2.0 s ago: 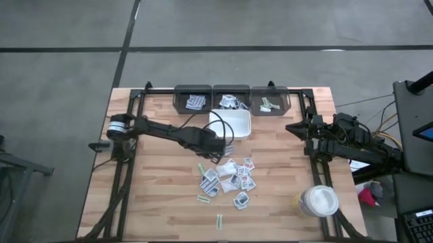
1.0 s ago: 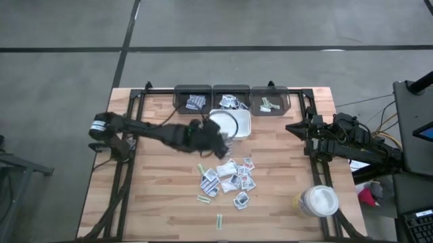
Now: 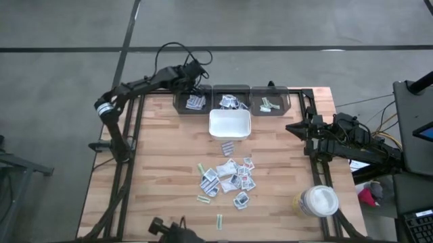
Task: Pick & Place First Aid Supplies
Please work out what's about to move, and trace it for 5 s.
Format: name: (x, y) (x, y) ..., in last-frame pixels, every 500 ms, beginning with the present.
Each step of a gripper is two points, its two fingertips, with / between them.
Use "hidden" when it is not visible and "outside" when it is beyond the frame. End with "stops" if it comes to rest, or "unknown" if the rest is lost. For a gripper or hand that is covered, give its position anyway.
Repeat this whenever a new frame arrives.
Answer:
robot's left gripper: (188, 82)/(188, 82) (190, 86)/(190, 86) (191, 92)/(191, 92) (191, 93)/(191, 94) (185, 91)/(188, 93) (199, 106)/(202, 109) (219, 139)/(222, 141) (225, 152)/(229, 153) (229, 152)/(232, 154) (228, 151)/(231, 152) (217, 156)/(221, 158)

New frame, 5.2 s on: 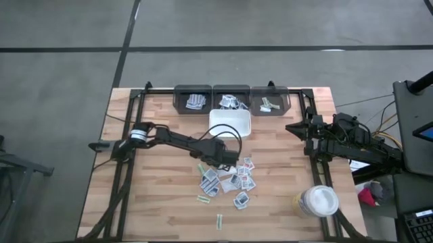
robot's left gripper: (212, 158)/(216, 159) (209, 151)/(213, 152) (208, 150)/(213, 152) (208, 151)/(213, 154) (207, 153)/(210, 155) (208, 154)/(208, 154) (202, 148)/(205, 151) (200, 150)/(204, 152) (202, 153)/(203, 153) (203, 152)/(203, 152) (205, 150)/(205, 150)

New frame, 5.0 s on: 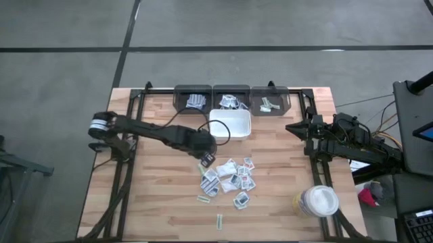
robot's left gripper: (205, 150)/(205, 150) (209, 116)/(209, 116) (197, 91)/(197, 91) (192, 91)/(192, 91) (194, 92)/(194, 92) (192, 92)/(195, 93) (192, 106)/(195, 108) (202, 139)/(205, 142) (213, 169)/(217, 170) (206, 180)/(210, 180) (202, 185)/(206, 186)

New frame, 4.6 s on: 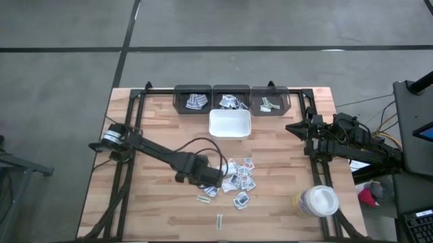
robot's left gripper: (204, 182)/(208, 182) (200, 185)/(204, 185) (202, 186)/(206, 186) (203, 185)/(207, 186) (206, 182)/(207, 182) (206, 187)/(206, 187) (212, 188)/(212, 188) (232, 179)/(232, 179) (225, 128)/(225, 128) (204, 99)/(204, 99) (193, 94)/(193, 94)

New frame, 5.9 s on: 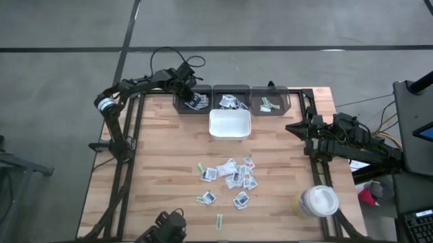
robot's left gripper: (192, 98)/(192, 98) (192, 94)/(194, 96) (196, 97)/(199, 99) (209, 132)/(211, 135) (220, 157)/(223, 161) (223, 165)/(224, 169) (224, 169)/(225, 173) (222, 166)/(224, 170) (221, 165)/(223, 169) stops

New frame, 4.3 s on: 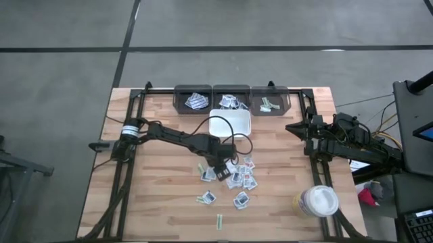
white gauze packet: (226, 169) (226, 169) (226, 168) (226, 166) (225, 164) (224, 161) stops
robot's left gripper: (221, 165)/(223, 169) (220, 164)/(222, 168) (218, 164)/(220, 167) (220, 163)/(220, 163) (218, 162)/(218, 162) (217, 153)/(217, 153) (217, 151)/(219, 154) (218, 152)/(218, 155) (217, 155)/(218, 159) (218, 158)/(218, 159) (216, 153)/(216, 154)

